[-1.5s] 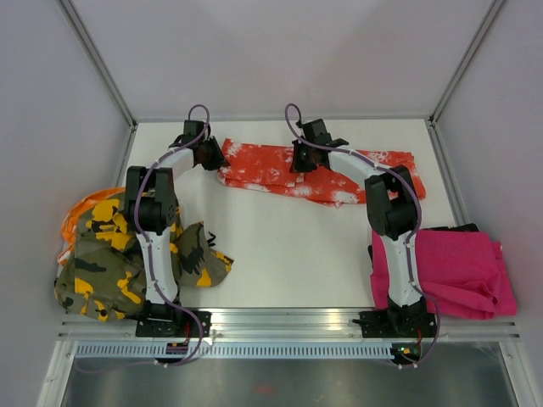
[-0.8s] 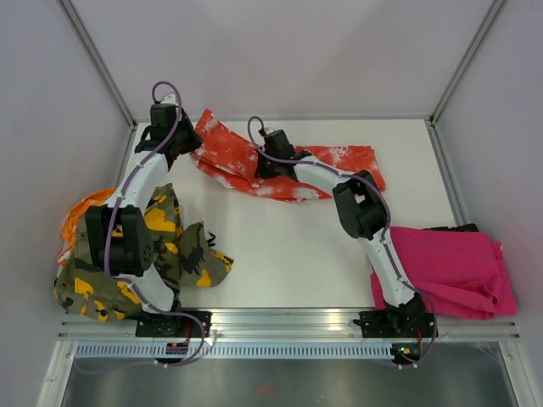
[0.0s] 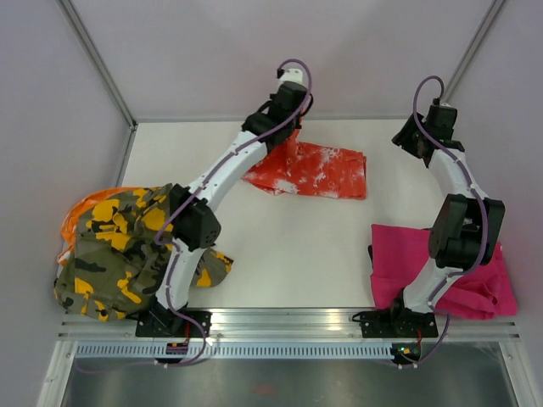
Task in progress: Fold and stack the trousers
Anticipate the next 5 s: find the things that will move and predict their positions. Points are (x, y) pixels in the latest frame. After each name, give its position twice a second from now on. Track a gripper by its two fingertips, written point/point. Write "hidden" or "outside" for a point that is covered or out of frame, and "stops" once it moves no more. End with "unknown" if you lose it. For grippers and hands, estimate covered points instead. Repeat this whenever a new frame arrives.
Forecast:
red tie-dye trousers: (305, 168) (313, 170) (320, 171) (320, 172) (320, 172) (319, 171) (318, 168) stops
robot's left gripper: (289, 116)/(289, 116) (347, 158)/(347, 158) (333, 149)/(358, 161) (271, 182)/(295, 179) (253, 177)/(277, 172) (250, 176)/(273, 171) (243, 180)/(266, 175) (241, 179)/(264, 174) (234, 178)/(258, 172) (261, 148)/(261, 148) (284, 169)/(284, 169)
robot's right gripper: (393, 139)/(404, 146) (384, 160)/(394, 168) (390, 150)/(401, 160) (351, 170)/(363, 179) (355, 172)/(370, 181) (354, 183)/(367, 190) (356, 174)/(356, 174) (354, 146)/(354, 146) (355, 163)/(365, 166) (359, 142)/(359, 142) (352, 170)/(352, 170)

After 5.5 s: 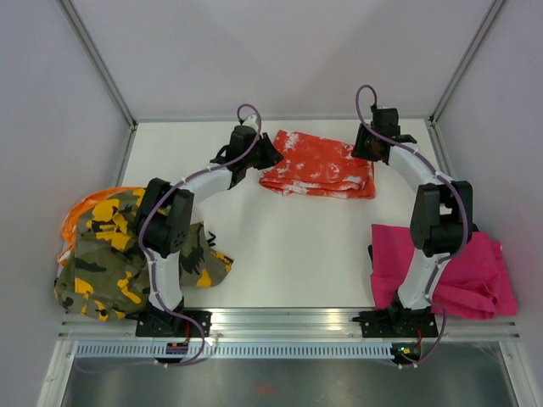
red tie-dye trousers: (317, 166) (317, 166) (317, 167) (317, 167) (318, 167) (335, 179) (380, 209) (422, 243) (435, 250) (439, 257) (438, 259)
robot's left gripper: (279, 158)/(283, 157) (245, 148)/(266, 143) (251, 165)/(269, 158) (267, 171)/(283, 165) (280, 167)/(280, 167) (279, 174)/(279, 174) (311, 190)/(311, 190) (368, 240)/(369, 240) (383, 254)/(384, 254) (384, 259)/(384, 259) (358, 250)/(381, 260)
robot's right gripper: (352, 154)/(360, 156) (364, 152)/(390, 160) (360, 169)/(383, 179) (357, 170)/(365, 175) (361, 173)/(361, 173) (367, 167)/(367, 167) (420, 164)/(420, 164) (485, 226)/(485, 226) (502, 244)/(502, 244) (499, 249)/(502, 250) (505, 174)/(538, 188)

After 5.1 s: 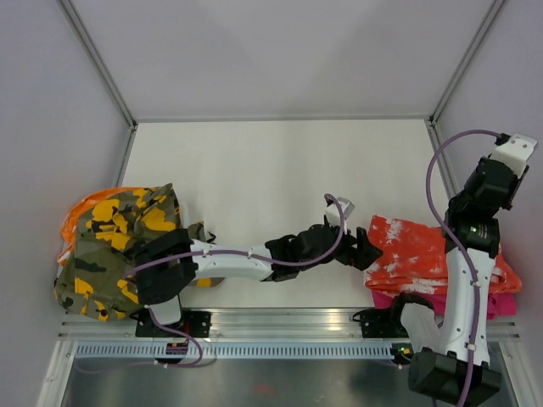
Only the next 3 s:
robot's left gripper: (359, 240)/(382, 251) (394, 244)/(395, 245) (382, 244)/(389, 248) (276, 143)/(295, 143) (190, 145)/(216, 145) (170, 180)/(200, 180) (166, 180)/(196, 179)
robot's right gripper: (508, 178)/(516, 181) (464, 225)/(464, 225) (447, 152)/(487, 157) (375, 101)/(404, 102) (338, 136)/(364, 133) (350, 160)/(376, 155) (353, 160)/(380, 158)

